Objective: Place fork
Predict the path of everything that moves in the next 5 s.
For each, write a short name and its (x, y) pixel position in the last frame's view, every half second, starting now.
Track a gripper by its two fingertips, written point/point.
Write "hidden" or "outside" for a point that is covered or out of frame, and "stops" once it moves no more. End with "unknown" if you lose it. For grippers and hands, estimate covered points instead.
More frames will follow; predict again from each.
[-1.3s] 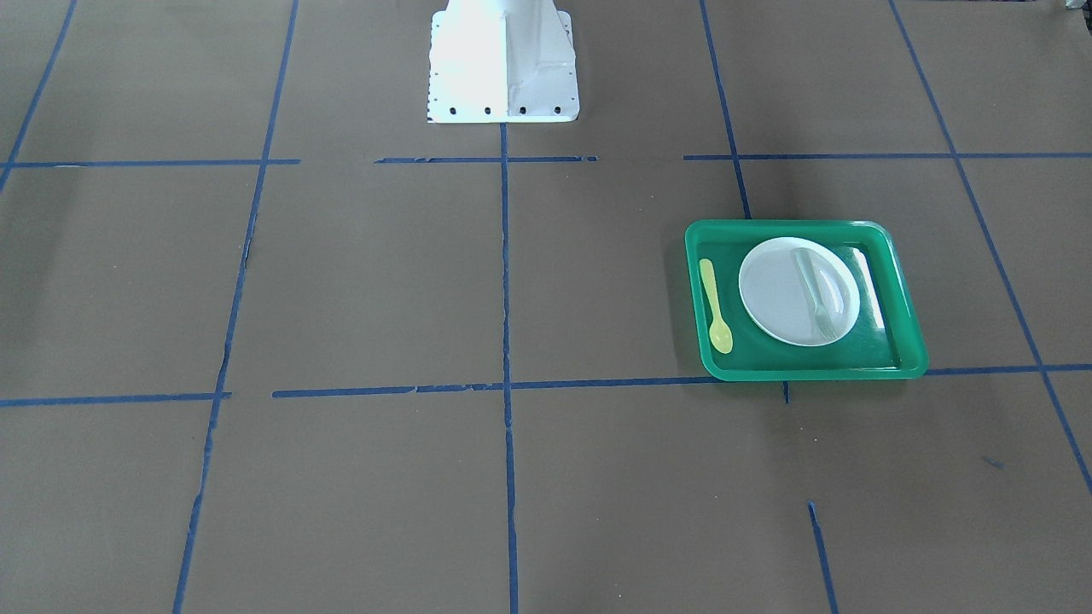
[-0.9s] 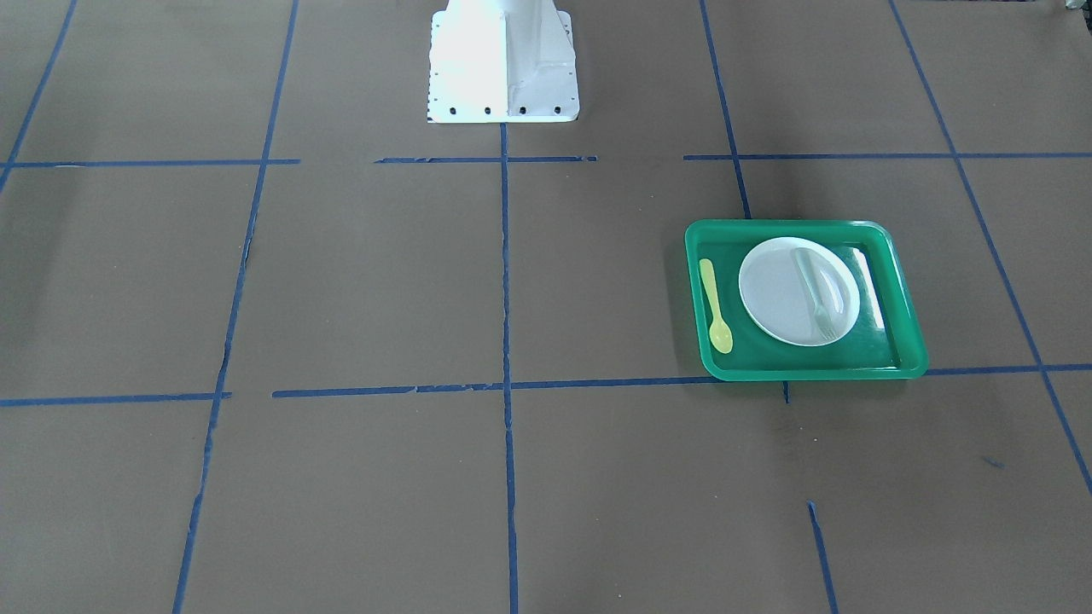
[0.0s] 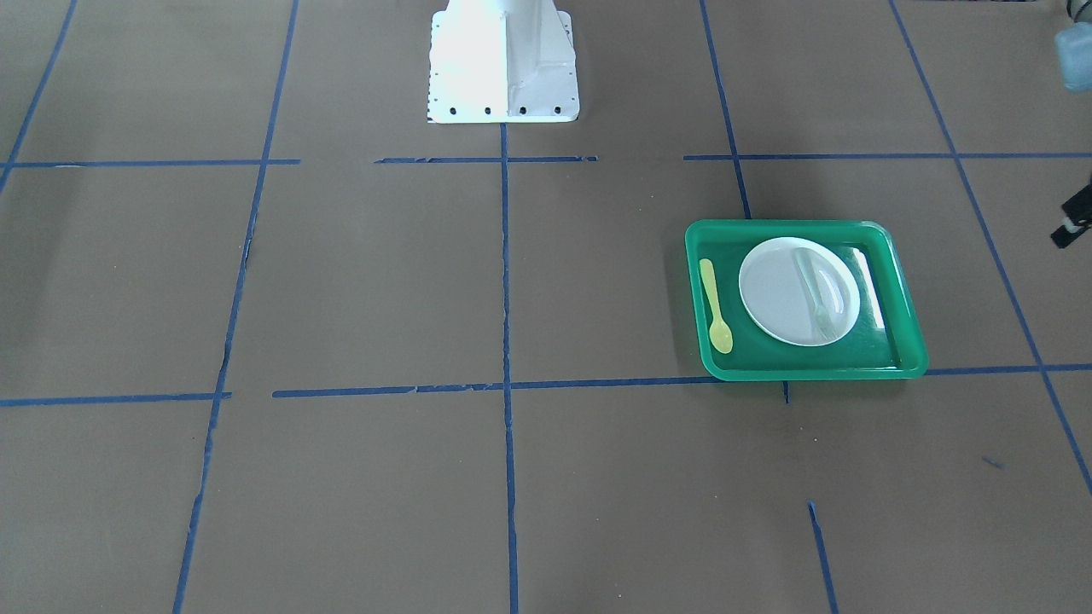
pale green plastic fork: (816, 292) (816, 292) (816, 292) (816, 292) (816, 292) (816, 292) (816, 291) (818, 290) (862, 287) (883, 291) (889, 297)
robot's left gripper: outside/(1062, 245) (952, 255)/(893, 254) (864, 276)/(810, 275) (842, 291)/(793, 290) (835, 291)/(787, 290) (827, 291)/(788, 290) (811, 292)/(800, 292) (811, 284)/(801, 283) (852, 277)/(842, 276) (886, 284)/(876, 284) (889, 296)/(879, 295)

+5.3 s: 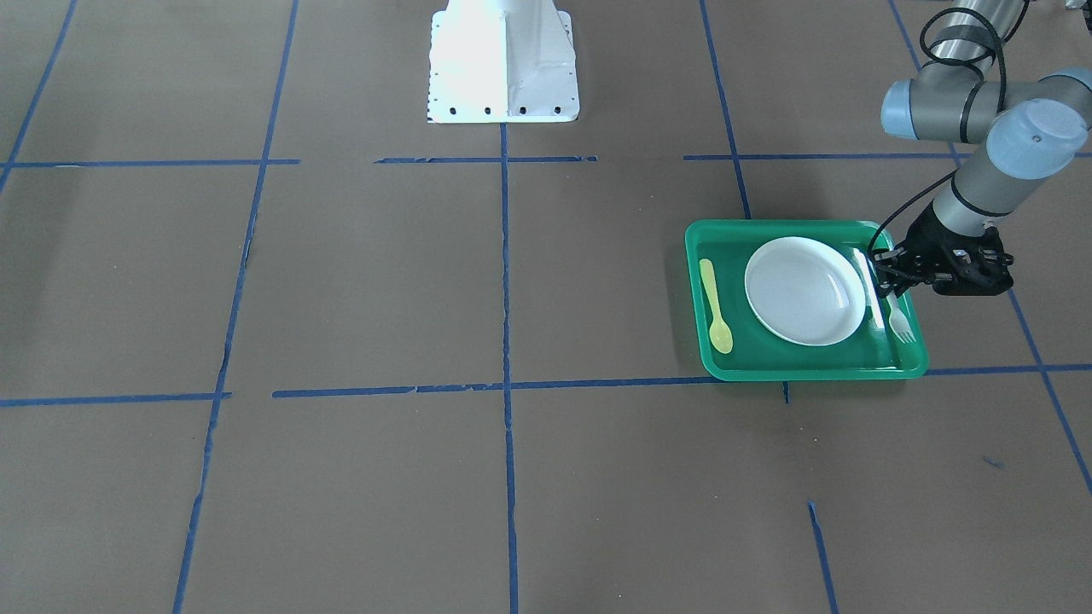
robot's left gripper: (886, 298)/(876, 298) (881, 301)/(871, 301) (878, 300)/(868, 300) (872, 296)/(862, 296) (868, 293)/(858, 293) (879, 291)/(848, 290) (884, 278)/(831, 273) (915, 267)/(859, 256) (1040, 276)/(971, 259) outside outside

